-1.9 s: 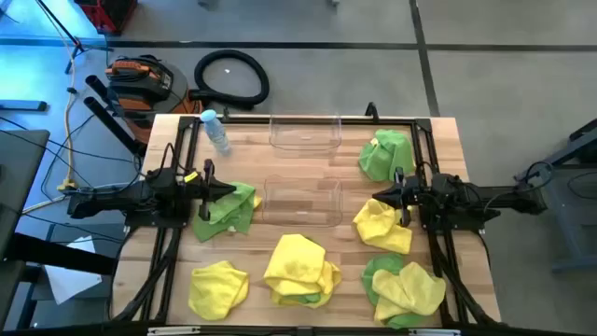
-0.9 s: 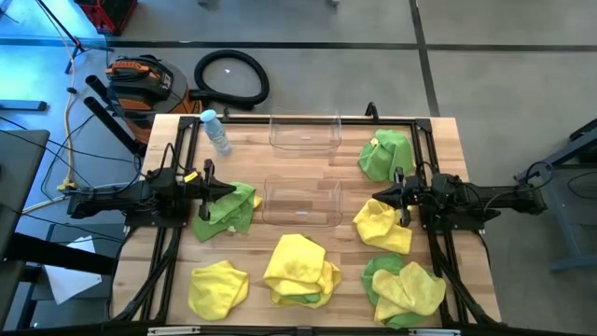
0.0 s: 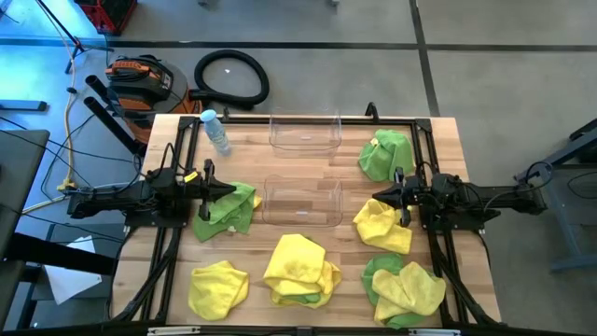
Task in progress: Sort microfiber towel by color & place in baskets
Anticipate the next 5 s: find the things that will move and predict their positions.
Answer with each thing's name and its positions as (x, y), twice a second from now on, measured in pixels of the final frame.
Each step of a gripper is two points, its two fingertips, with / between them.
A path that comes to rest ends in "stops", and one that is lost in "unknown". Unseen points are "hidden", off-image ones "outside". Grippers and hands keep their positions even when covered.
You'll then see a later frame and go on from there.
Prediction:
yellow microfiber towel: (383, 225) (383, 225) (383, 225) (383, 225) (383, 225) (383, 225) (383, 226) (383, 226) (383, 226) (384, 219) (380, 187)
robot's right gripper: (372, 196)/(372, 196) (372, 196)/(372, 196) (372, 196)/(372, 196) (384, 179)/(384, 179) (391, 156)/(391, 156) (394, 179)/(395, 179) (382, 202)/(391, 202) (377, 218)/(386, 219) (379, 223)/(387, 224) (388, 218)/(390, 218) (386, 184)/(386, 184)

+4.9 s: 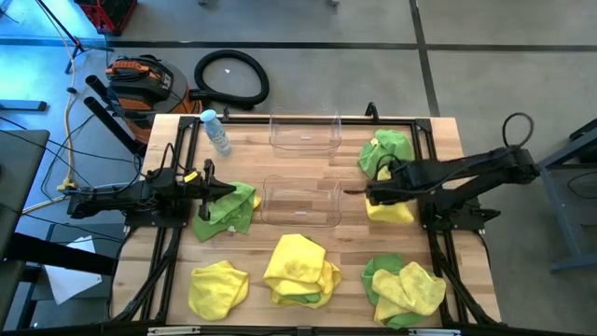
yellow microfiber towel: (388, 196) (346, 151) (310, 119) (305, 132) stops
robot's left gripper: (236, 189)/(236, 189) (236, 189)/(236, 189) (236, 189)/(236, 189) (236, 189)/(236, 189) (236, 189)/(236, 189) (236, 189)/(236, 189) (236, 189)/(236, 189) (236, 189)/(236, 189) (236, 189)/(236, 189) (235, 186)/(235, 186) (242, 171)/(242, 171)
robot's right gripper: (388, 192)/(389, 192) (359, 145)/(359, 145) (306, 109)/(306, 109) (304, 127)/(304, 127) (302, 135)/(305, 135) (297, 131)/(304, 130) (299, 133)/(306, 130) (289, 179)/(296, 174) (310, 225)/(316, 219) (352, 228)/(353, 228) (376, 206)/(376, 206)

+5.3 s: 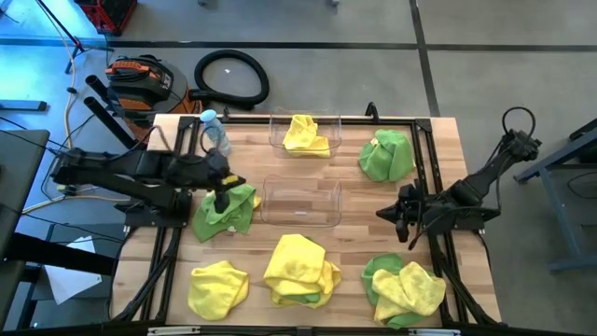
green microfiber towel: (225, 211) (225, 211) (225, 212) (224, 212) (223, 211) (236, 206) (270, 197) (288, 198) (295, 203) stops
robot's left gripper: (245, 181)/(245, 181) (233, 200)/(234, 200) (224, 197)/(228, 206) (210, 202)/(218, 210) (213, 202)/(213, 202) (216, 183)/(216, 183) (257, 178)/(257, 178) (299, 190)/(299, 190) (303, 197)/(303, 197) (305, 210)/(306, 211) (309, 210)/(315, 212)

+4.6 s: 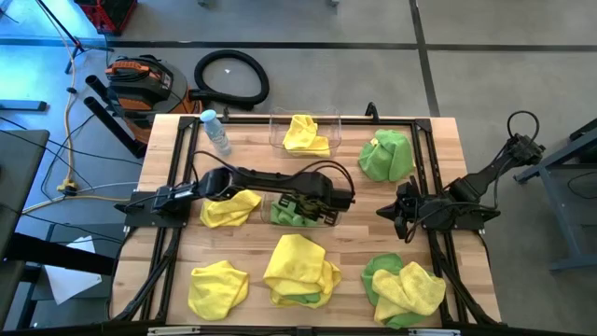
robot's left gripper: (306, 214)/(307, 214) (310, 209)/(317, 212) (313, 203)/(321, 208) (314, 202)/(320, 210) (316, 205)/(317, 208) (289, 201)/(290, 203) (255, 194)/(256, 197) (249, 191)/(249, 193) (249, 191)/(249, 194) (248, 195)/(248, 197) (238, 188)/(238, 191)
robot's right gripper: (377, 213)/(377, 213) (377, 213)/(377, 213) (377, 213)/(377, 213) (375, 211)/(375, 211) (372, 206)/(372, 206) (390, 224)/(390, 224) (409, 269)/(410, 268) (413, 295)/(422, 292) (409, 298)/(420, 294) (407, 298)/(414, 296) (409, 297)/(410, 297)

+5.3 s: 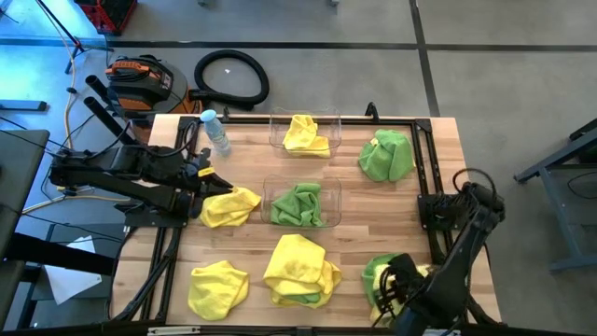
pale yellow microfiber towel: (401, 290) (334, 245) (328, 149) (313, 120) (319, 119) (320, 107) (319, 116) (318, 126) (318, 132) stops
robot's left gripper: (233, 187)/(232, 190) (226, 185)/(226, 188) (225, 180)/(225, 183) (220, 170)/(221, 173) (215, 163)/(215, 166) stops
robot's right gripper: (399, 283)/(399, 283) (347, 224)/(347, 224) (328, 130)/(328, 130) (319, 93)/(319, 93) (320, 97)/(320, 97) (317, 96)/(317, 96) (322, 109)/(322, 109) (321, 126)/(321, 126) (321, 133)/(321, 133) (318, 137)/(321, 135) (313, 122)/(319, 118)

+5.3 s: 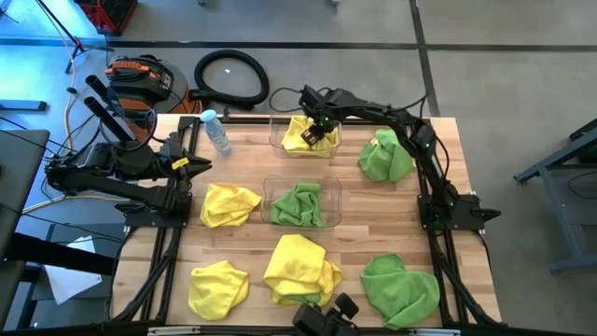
robot's left gripper: (212, 162)/(213, 165) (212, 162)/(213, 165) (213, 163)/(213, 165) (223, 168)/(224, 171) (245, 183)/(245, 184) (256, 202)/(256, 202) (234, 196)/(235, 196) (220, 183)/(227, 189) (224, 176)/(231, 184) (225, 189)/(231, 195) (224, 202)/(230, 208)
robot's right gripper: (316, 135)/(322, 131) (315, 126)/(321, 122) (314, 143)/(320, 138) (345, 184)/(352, 180) (363, 210)/(368, 205) (376, 222)/(380, 216) (378, 224)/(382, 217) (377, 220)/(381, 213) (376, 218)/(380, 211) (375, 215)/(379, 209) (374, 213)/(379, 206)

